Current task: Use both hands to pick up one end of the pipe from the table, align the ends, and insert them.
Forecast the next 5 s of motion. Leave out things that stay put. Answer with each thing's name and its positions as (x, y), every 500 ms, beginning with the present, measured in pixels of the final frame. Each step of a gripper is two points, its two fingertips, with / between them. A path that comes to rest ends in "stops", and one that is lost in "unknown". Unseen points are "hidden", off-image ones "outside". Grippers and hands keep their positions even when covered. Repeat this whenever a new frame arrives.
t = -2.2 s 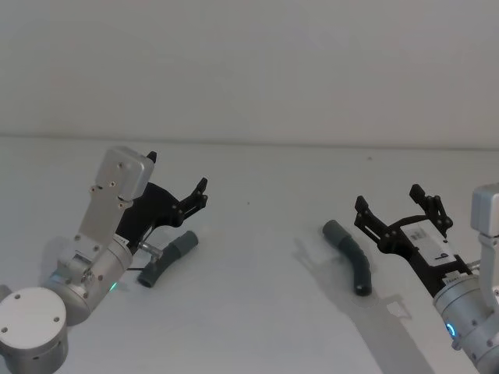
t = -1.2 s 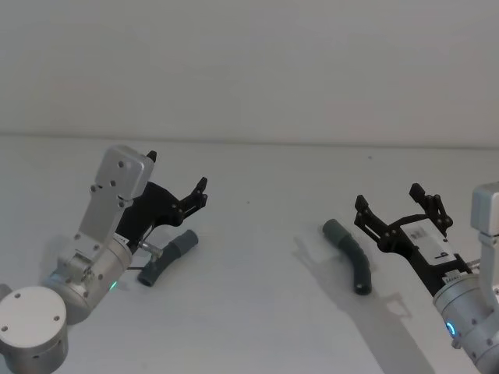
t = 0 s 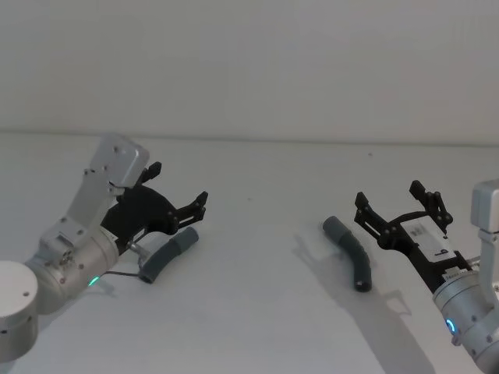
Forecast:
gray hose with white connector: (171, 252) (171, 252) (171, 255) (171, 255) (171, 255) (171, 255) (171, 255) (171, 255) (169, 253) (166, 250) (163, 242)
robot's left gripper: (159, 167)/(203, 197) (156, 179)/(197, 209) (159, 194)/(197, 224) (159, 201)/(195, 231) (160, 205)/(194, 235) (162, 208)/(195, 238) (160, 211)/(194, 241) (159, 212)/(192, 240) (158, 215)/(191, 244) (163, 221)/(185, 240) (168, 226)/(179, 236)

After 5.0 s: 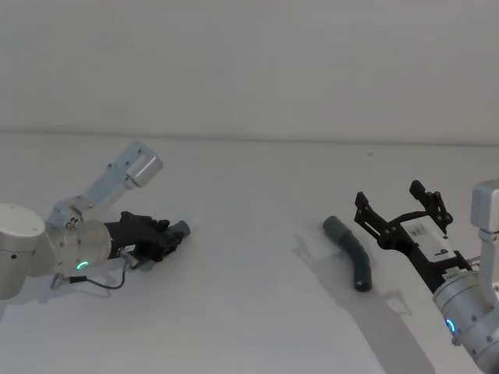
robot's right gripper: (362, 203)/(414, 191) (355, 211)/(405, 195) (342, 234)/(386, 215) (334, 244)/(375, 228) (330, 248)/(370, 233) (334, 255)/(373, 234) (336, 261)/(374, 239) (337, 257)/(374, 236) (338, 259)/(374, 237) (336, 265)/(372, 242) (339, 264)/(367, 245)

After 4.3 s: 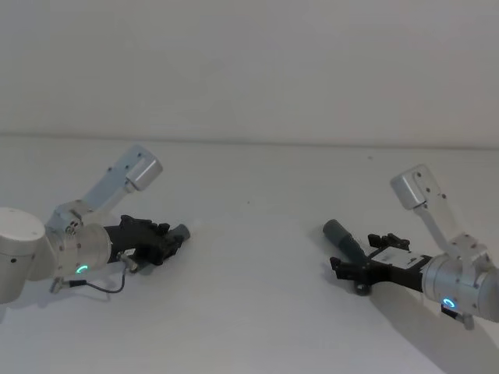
gray hose with white connector: (163, 245) (163, 245) (163, 245) (163, 242) (165, 239) (176, 224) (182, 214) (184, 212) (196, 214) (206, 224) (211, 231)
gray hose with wide socket: (350, 254) (350, 254) (349, 254) (351, 254) (352, 251) (359, 236) (365, 224) (361, 240) (349, 267) (343, 271) (336, 265)
robot's left gripper: (168, 226)/(179, 236) (168, 226)/(179, 236) (168, 226)/(179, 236) (168, 226)/(179, 236) (169, 225)/(180, 235) (183, 205)/(194, 217) (189, 196)/(198, 211) (190, 193)/(197, 208) (205, 195)/(210, 213) (216, 206)/(219, 225) (221, 213)/(223, 233)
robot's right gripper: (336, 264)/(372, 241) (337, 266)/(370, 244) (344, 261)/(362, 249) (349, 258)/(359, 252) (349, 258)/(359, 251) (358, 240)/(368, 233) (364, 227)/(374, 217) (360, 244)/(367, 230) (347, 273)/(352, 257) (341, 275)/(345, 259) (334, 271)/(338, 254)

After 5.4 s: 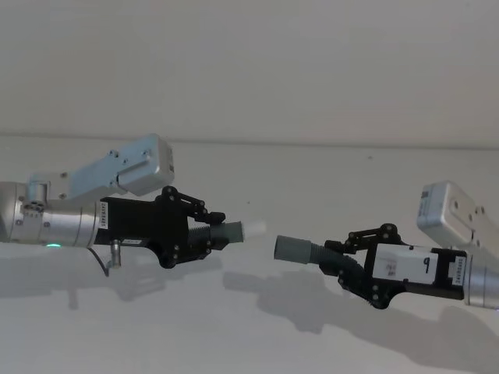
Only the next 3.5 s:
gray hose with white connector: (214, 235) (218, 237) (221, 237) (223, 237) (224, 236) (224, 237) (222, 239) (221, 240)
gray hose with wide socket: (327, 260) (324, 256) (324, 253) (323, 249) (321, 246) (317, 246) (313, 251) (310, 256)
robot's left gripper: (224, 218)/(226, 237) (228, 220)/(230, 240) (230, 220)/(232, 240) (233, 220)/(234, 240) (235, 222)/(237, 242) (234, 225)/(235, 245) stops
robot's right gripper: (325, 265)/(329, 248) (322, 260)/(326, 244) (322, 257)/(327, 242) (322, 255)/(326, 239) (319, 253)/(324, 237) (313, 256)/(317, 239) (305, 263)/(309, 246) (302, 265)/(306, 248)

